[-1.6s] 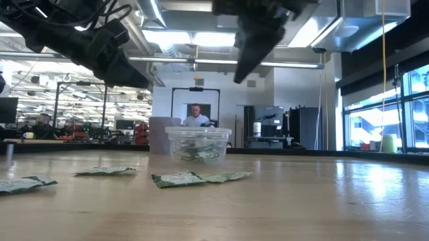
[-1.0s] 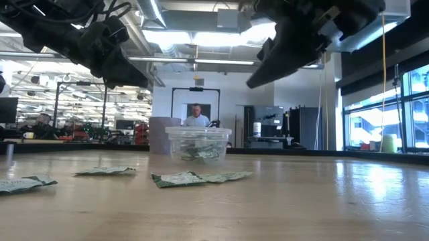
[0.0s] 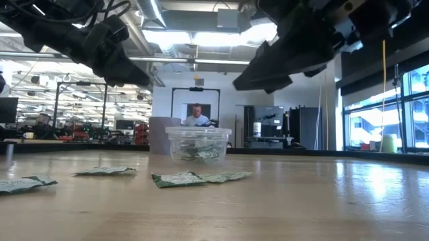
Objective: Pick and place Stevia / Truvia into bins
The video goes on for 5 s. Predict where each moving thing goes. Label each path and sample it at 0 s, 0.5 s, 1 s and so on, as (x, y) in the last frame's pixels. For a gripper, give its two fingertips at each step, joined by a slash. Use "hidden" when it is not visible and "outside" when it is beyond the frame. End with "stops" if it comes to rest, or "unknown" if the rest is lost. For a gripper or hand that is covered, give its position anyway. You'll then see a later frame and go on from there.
green and white sweetener packet: (223, 177) (222, 178) (220, 176) (213, 141) (200, 63) (200, 108) (200, 141) stops
robot's left gripper: (149, 83)/(149, 80) (150, 81)/(149, 79) (150, 81)/(149, 79) (150, 81)/(149, 79) (150, 81)/(149, 79) (149, 82)/(149, 79) (149, 82)/(149, 79) (154, 58)/(152, 55) (140, 69)/(125, 66) (130, 143)/(112, 146) (113, 171)/(100, 174)
robot's right gripper: (248, 75)/(237, 84) (234, 153)/(226, 152) (239, 178)/(234, 176) (236, 168)/(234, 167) (205, 64)/(205, 65) (211, 111)/(211, 111) (212, 131)/(212, 132) (211, 107)/(213, 110) (247, 72)/(247, 78) stops

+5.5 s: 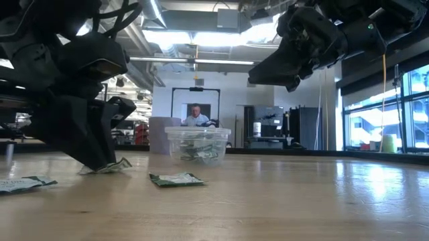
green and white sweetener packet: (105, 167) (102, 143) (182, 76) (200, 111) (200, 139) (200, 141) stops
green and white sweetener packet: (176, 179) (176, 179) (176, 179) (176, 179) (176, 179) (176, 179) (176, 179) (176, 179) (182, 146) (188, 113) (196, 101)
robot's left gripper: (109, 173)/(102, 174) (107, 145)/(105, 145) (186, 76)/(186, 76) (202, 111)/(202, 111) (200, 126)/(199, 127) (202, 68)/(200, 66) (178, 56)/(174, 52) (176, 60)/(172, 56) (174, 62)/(171, 59) (174, 63)/(171, 59) (164, 55)/(158, 49)
robot's right gripper: (248, 74)/(248, 80) (249, 76)/(248, 81) (249, 76)/(248, 81) (249, 76)/(248, 82) (249, 77)/(249, 82) (249, 77)/(249, 82) (221, 60)/(216, 65) (187, 147)/(181, 145) (190, 183)/(185, 179) (192, 171)/(191, 171) (206, 83)/(206, 83)

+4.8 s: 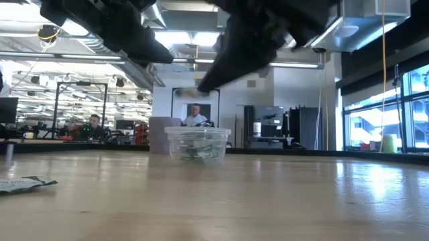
green and white sweetener packet: (192, 93) (201, 115) (198, 139) (197, 140) stops
green and white sweetener packet: (22, 184) (22, 184) (22, 184) (22, 184) (22, 184) (20, 186) (19, 181) (29, 128) (106, 118) (198, 121) (199, 130)
robot's left gripper: (171, 60)/(166, 55) (141, 39)/(130, 30) (122, 52)/(105, 43) (110, 107)/(87, 100) (76, 137)/(43, 132) (53, 190)/(22, 191) (30, 204)/(12, 207) (31, 167)/(31, 167) (178, 84)/(178, 84) (206, 116)/(206, 116) (203, 132)/(204, 132)
robot's right gripper: (199, 92)/(199, 93) (204, 116)/(204, 116) (205, 133)/(205, 133) (203, 132)/(203, 132) (191, 111)/(193, 112) (216, 80)/(217, 80) (220, 82)/(222, 81) (243, 93)/(244, 91) (258, 66)/(258, 68) (261, 70)/(262, 73) (265, 77)/(266, 79)

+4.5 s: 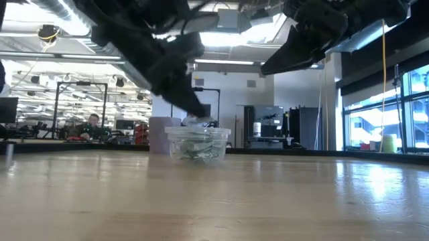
green and white sweetener packet: (198, 121) (199, 130) (199, 138) (199, 141) stops
green and white sweetener packet: hidden hidden hidden hidden hidden hidden hidden hidden (115, 74) (186, 127) (198, 138)
robot's left gripper: (206, 116)/(206, 116) (203, 132)/(204, 132) (186, 97)/(185, 96) (31, 85)/(12, 78) outside outside outside outside (130, 64)/(130, 64) (206, 115)/(206, 115) (206, 125)/(206, 127)
robot's right gripper: (261, 70)/(262, 73) (265, 77)/(266, 79) (267, 80)/(268, 82) (270, 83)/(270, 85) (269, 82)/(270, 85) (268, 82)/(269, 84) (269, 82)/(269, 85) (269, 82)/(270, 85) (269, 83)/(270, 85) stops

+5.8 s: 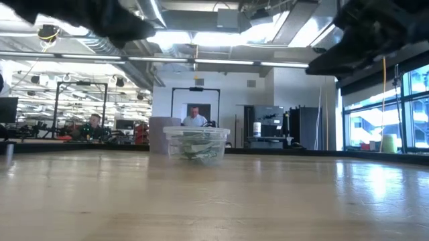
robot's left gripper: (156, 34)/(154, 30) (130, 53)/(128, 49) (123, 49)/(122, 46) (123, 54)/(122, 50) (118, 57)/(117, 54) (118, 62)/(117, 59) stops
robot's right gripper: (307, 66)/(304, 71) (327, 67)/(322, 74) (334, 67)/(329, 73) (335, 63)/(330, 69) (340, 55)/(334, 61) stops

